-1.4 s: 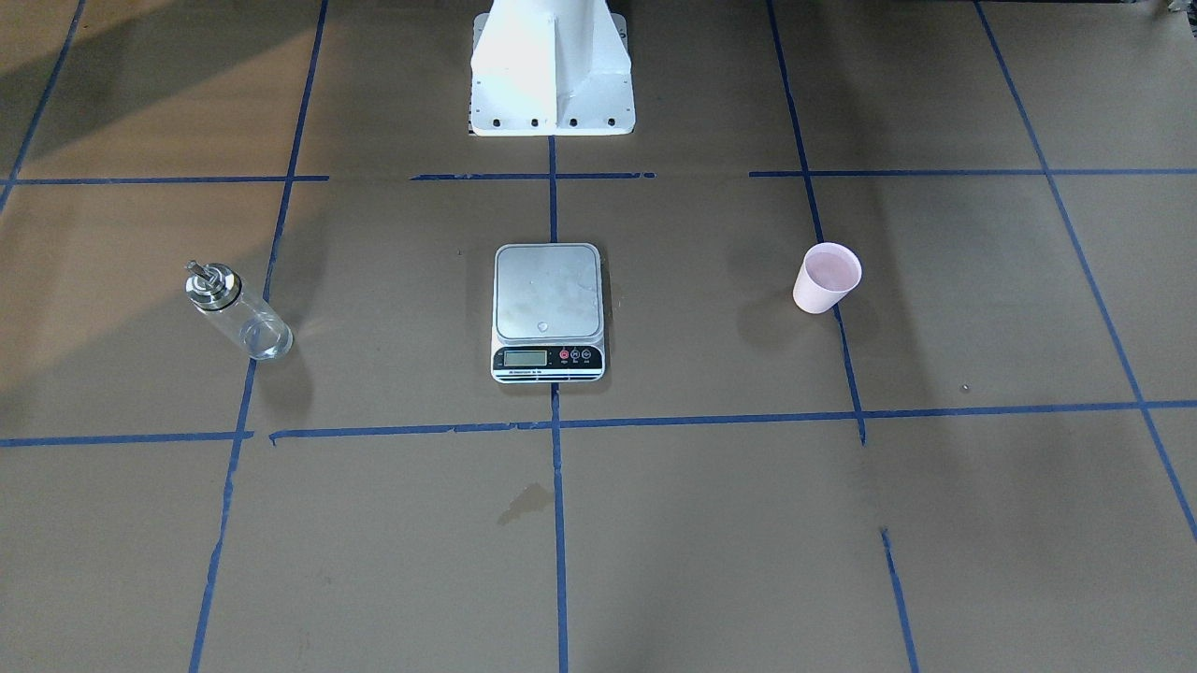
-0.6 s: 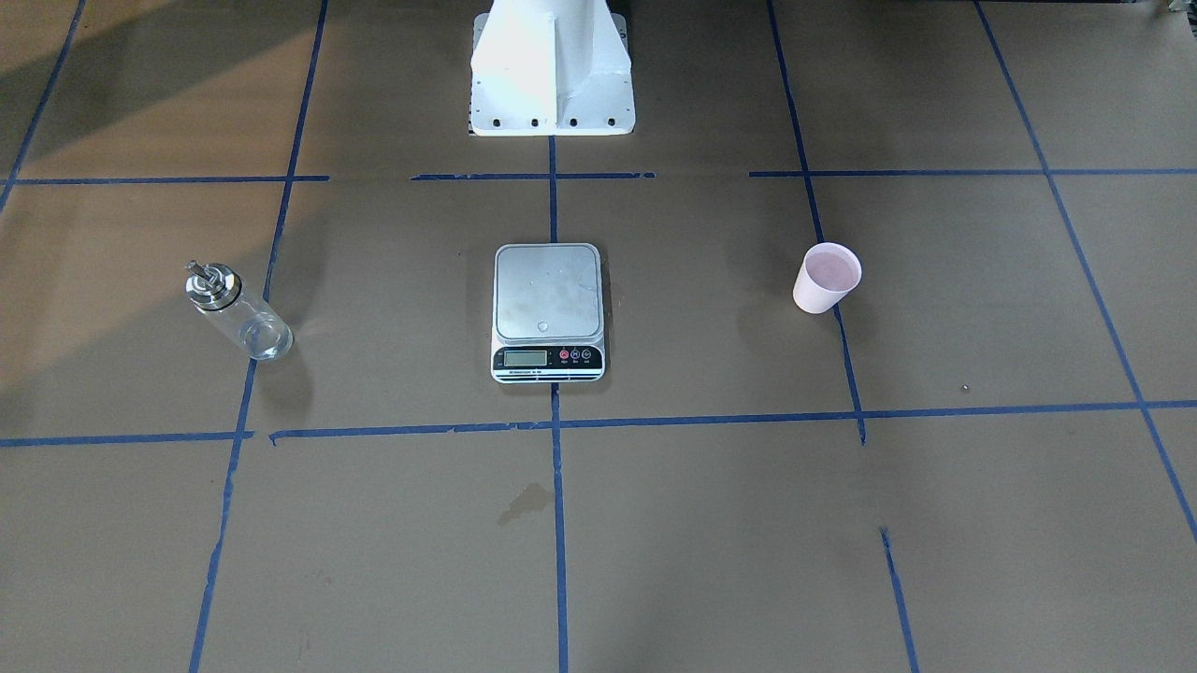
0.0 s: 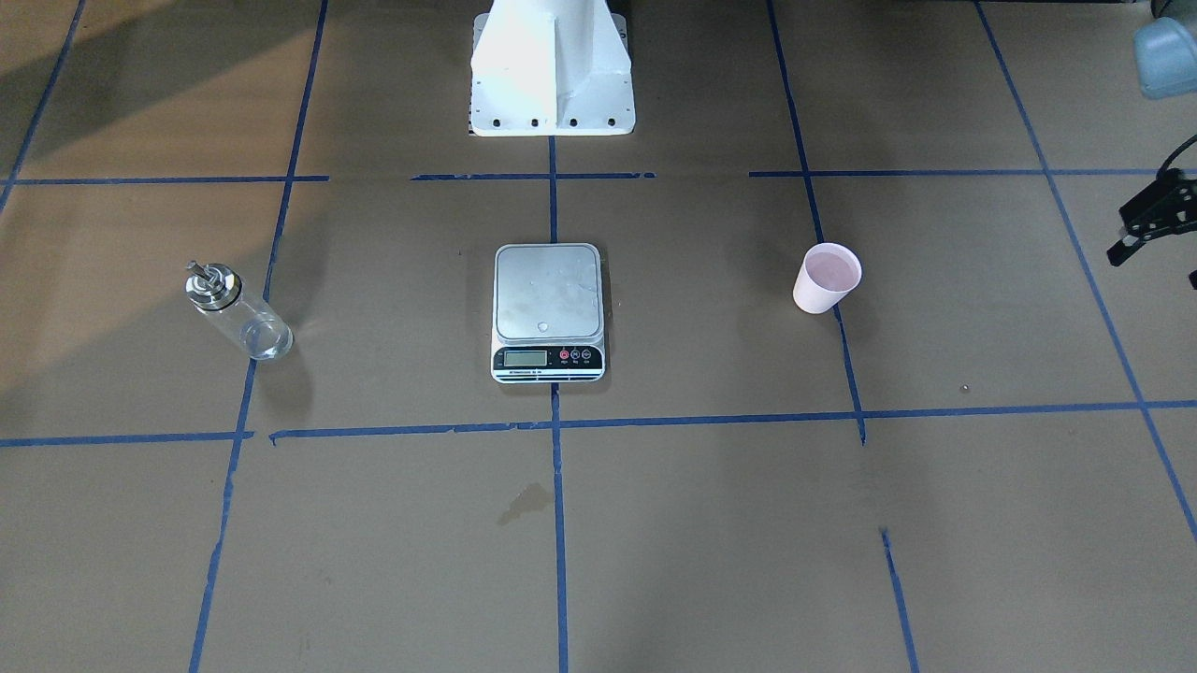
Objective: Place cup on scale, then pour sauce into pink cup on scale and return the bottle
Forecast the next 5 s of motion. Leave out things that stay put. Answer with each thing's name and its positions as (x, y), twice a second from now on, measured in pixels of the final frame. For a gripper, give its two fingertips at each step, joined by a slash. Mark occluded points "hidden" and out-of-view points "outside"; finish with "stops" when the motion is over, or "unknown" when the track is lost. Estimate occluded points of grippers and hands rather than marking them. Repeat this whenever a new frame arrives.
pink cup: (825, 277) (825, 277) (825, 277) (825, 277) (825, 277) (824, 276) (823, 276) (821, 275) (807, 265) (782, 251) (695, 247)
robot's left gripper: (1195, 285)/(1117, 260) (1035, 277)/(969, 264) (928, 269)/(867, 268) (888, 273)/(829, 275) (885, 278)/(826, 281) (879, 275)/(821, 278) (874, 276)/(826, 279) (847, 275)/(839, 276) (847, 260)/(845, 260) (816, 245)/(814, 245) (729, 240)/(726, 241)

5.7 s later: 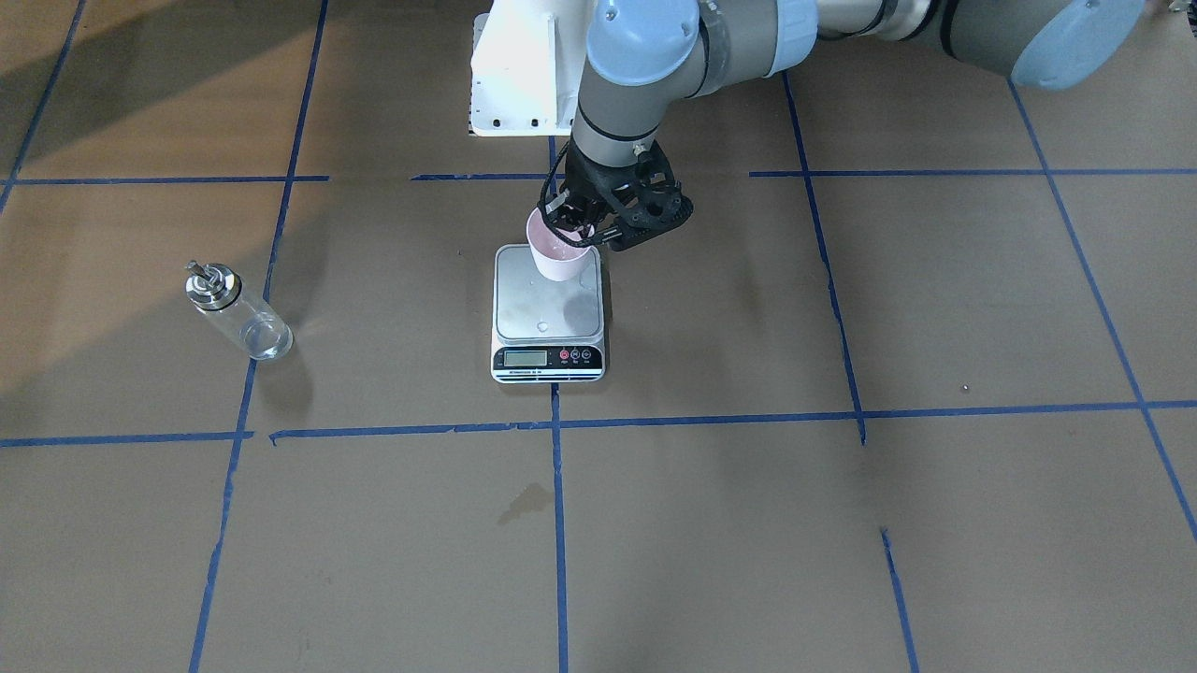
pink cup: (557, 243) (544, 250) (542, 255) (542, 259) stops
robot's left gripper: (584, 229)/(582, 230) (568, 237)/(566, 238) (564, 237)/(562, 238) (566, 244)/(564, 245) (567, 252)/(564, 253) (573, 255)/(557, 261) (600, 238)/(537, 258) (636, 221)/(568, 236) (736, 228)/(659, 235) (899, 253)/(812, 252) (1082, 273)/(984, 268)
robot's right gripper: outside outside outside outside outside outside outside outside outside (160, 150)/(85, 158) (222, 185)/(148, 186)

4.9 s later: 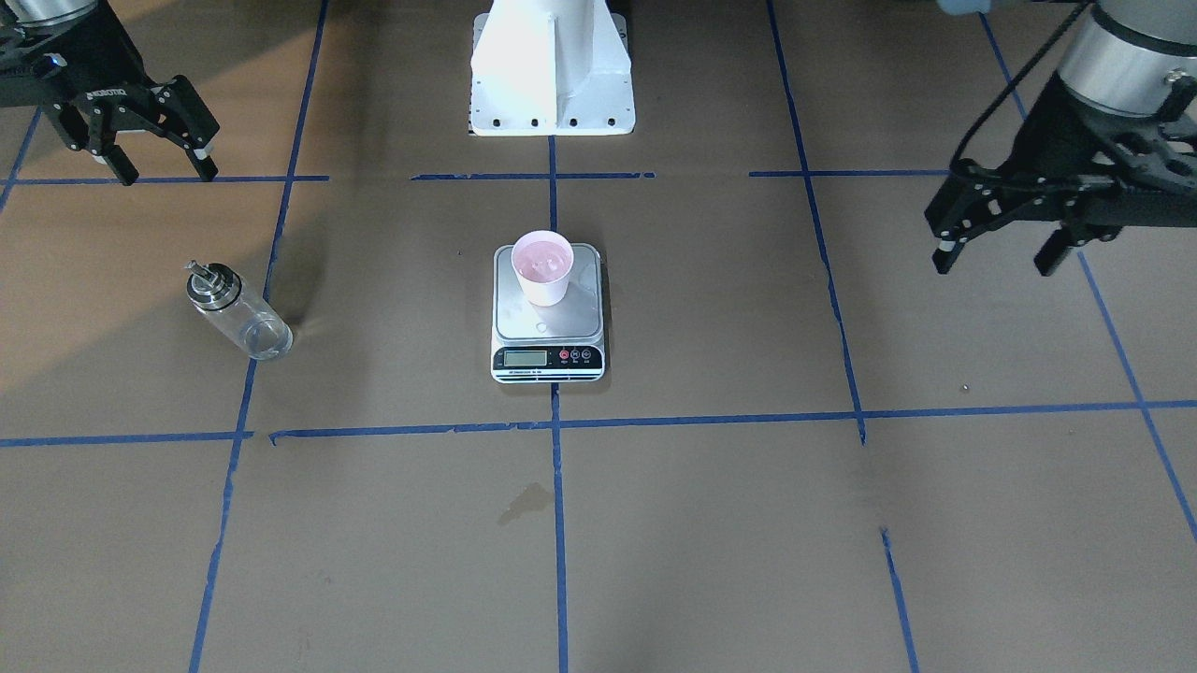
clear bottle with metal spout: (241, 314) (241, 314) (241, 314) (241, 314) (241, 314) (241, 314) (241, 317) (245, 317) (270, 301) (296, 285) (325, 270)
robot's left gripper: (1036, 270)/(941, 266) (1126, 279)/(1025, 270) (1132, 280)/(1032, 272) (1131, 279)/(1032, 271) (1124, 279)/(1026, 270) (1122, 281)/(1024, 272) (1122, 281)/(1024, 271) (1121, 282)/(1023, 273) (1124, 280)/(1027, 272) (1144, 281)/(1047, 271) outside/(1187, 265)
robot's right gripper: (210, 178)/(136, 181) (245, 201)/(172, 198) (264, 247)/(192, 245) (279, 290)/(207, 286) (286, 305)/(214, 300) (285, 312)/(211, 306) (272, 325)/(197, 317) (265, 340)/(208, 335) (305, 331)/(242, 334) (333, 318)/(268, 324) (362, 284)/(314, 278)

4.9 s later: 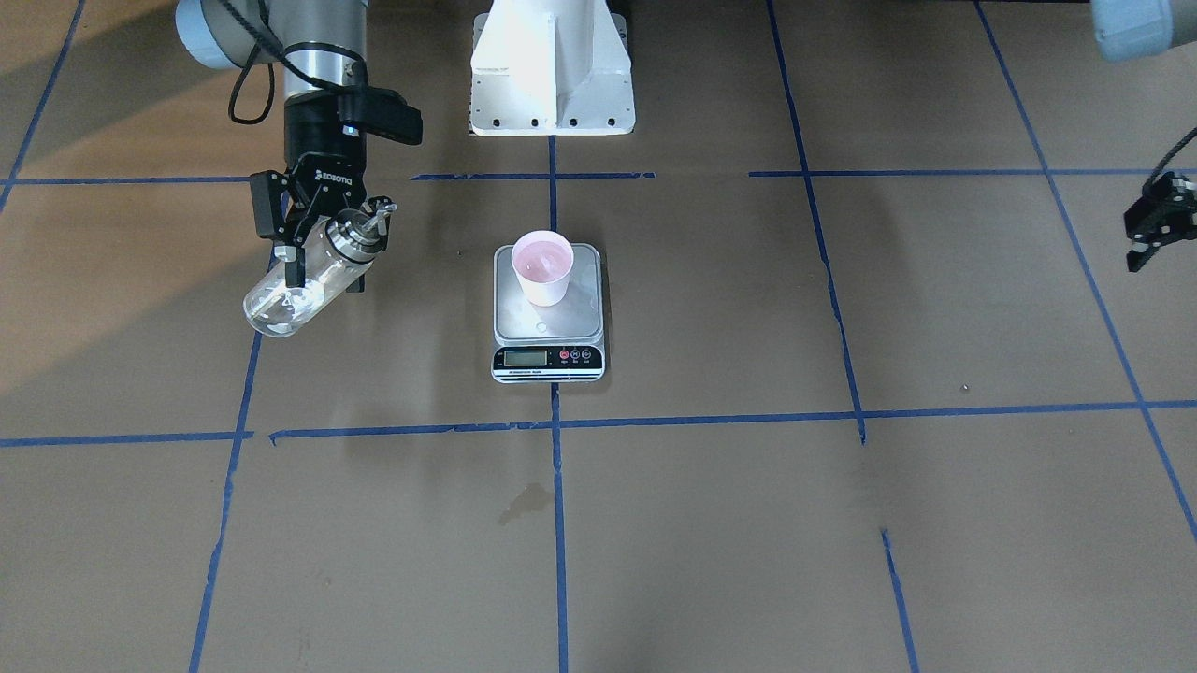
clear bottle with metal spout: (314, 273) (353, 263) (393, 252) (389, 243) (385, 233) (385, 231) (387, 232) (394, 248) (403, 260) (420, 262) (407, 263)
robot's left gripper: outside/(1132, 266) outside outside outside outside outside outside outside stops
robot's right gripper: (351, 294)/(298, 291) (394, 266)/(359, 253) (417, 274)/(398, 256) (411, 272)/(410, 250) (396, 264)/(415, 241) (388, 261)/(417, 240) (398, 265)/(419, 243) (413, 277)/(415, 257) (432, 285)/(418, 268) (472, 278)/(436, 269) (442, 282)/(389, 282)

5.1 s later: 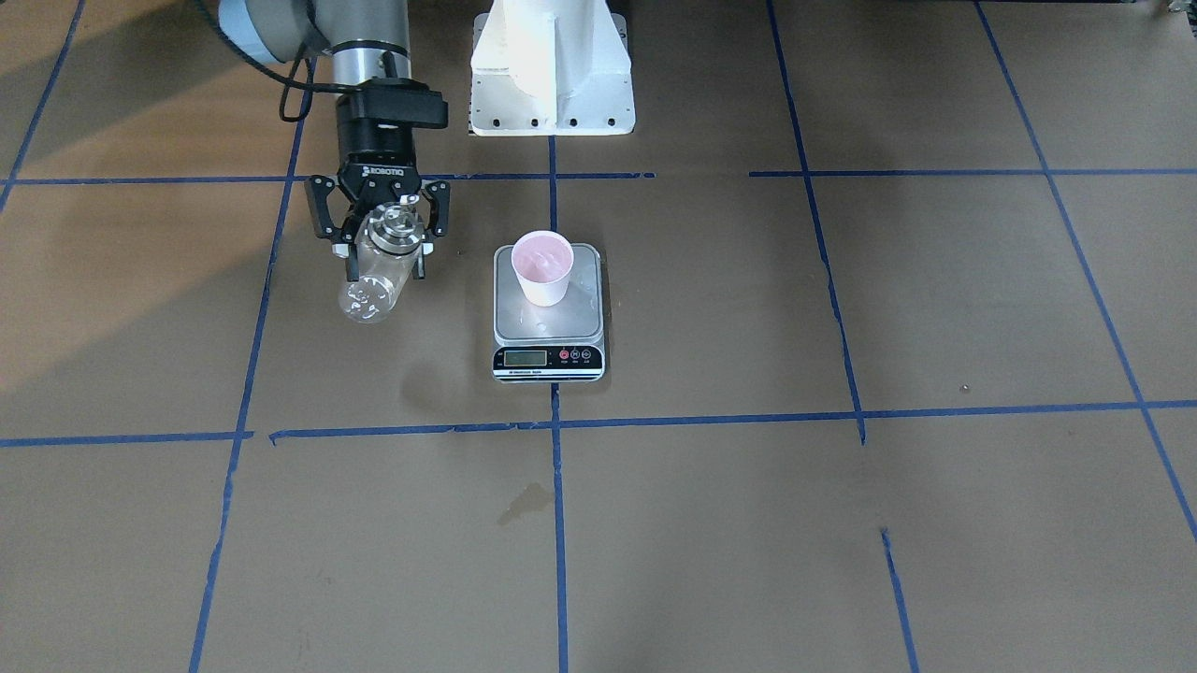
clear bottle with metal spout: (381, 262) (291, 278) (251, 299) (229, 318) (221, 333) (223, 330) (225, 327) stops
robot's right gripper: (417, 282)/(360, 284) (326, 298)/(262, 300) (254, 326)/(190, 321) (257, 344)/(201, 344) (243, 352)/(191, 354) (231, 349)/(175, 346) (246, 347)/(191, 344) (248, 346)/(193, 343) (247, 345)/(193, 343) (260, 338)/(183, 335) (271, 322)/(197, 322)

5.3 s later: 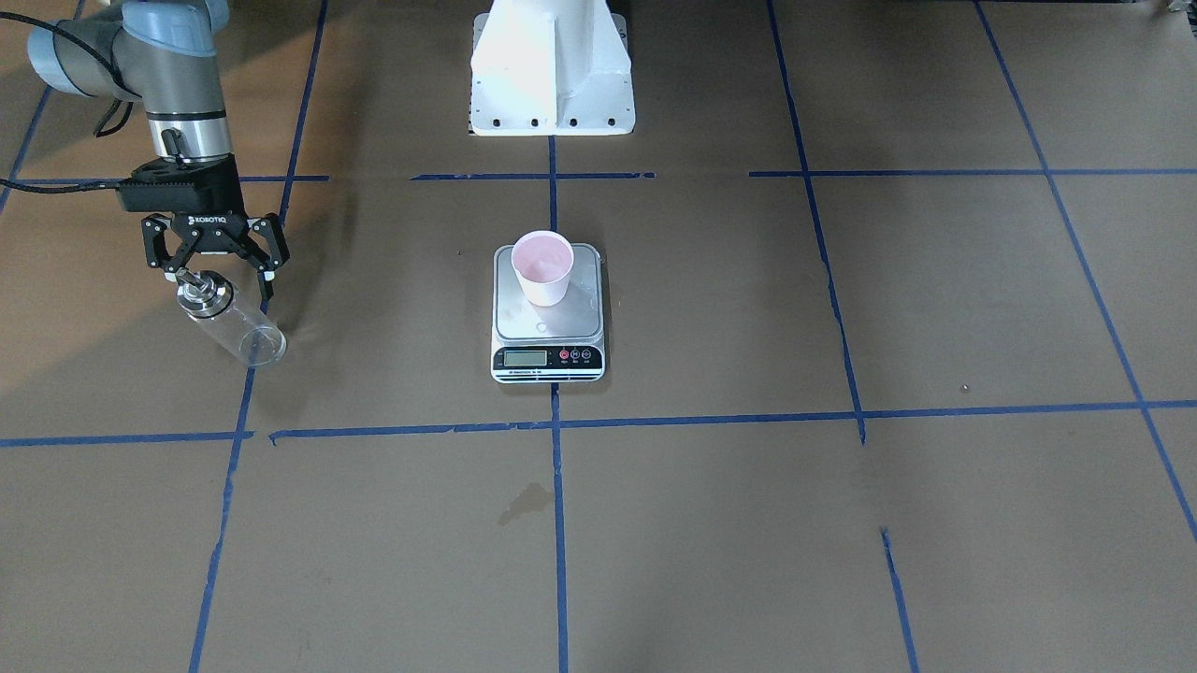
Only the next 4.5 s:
robot's right gripper: (266, 299)/(193, 300) (274, 226)/(202, 226) (238, 168)/(162, 165) (100, 174)/(15, 189) outside outside outside outside outside outside

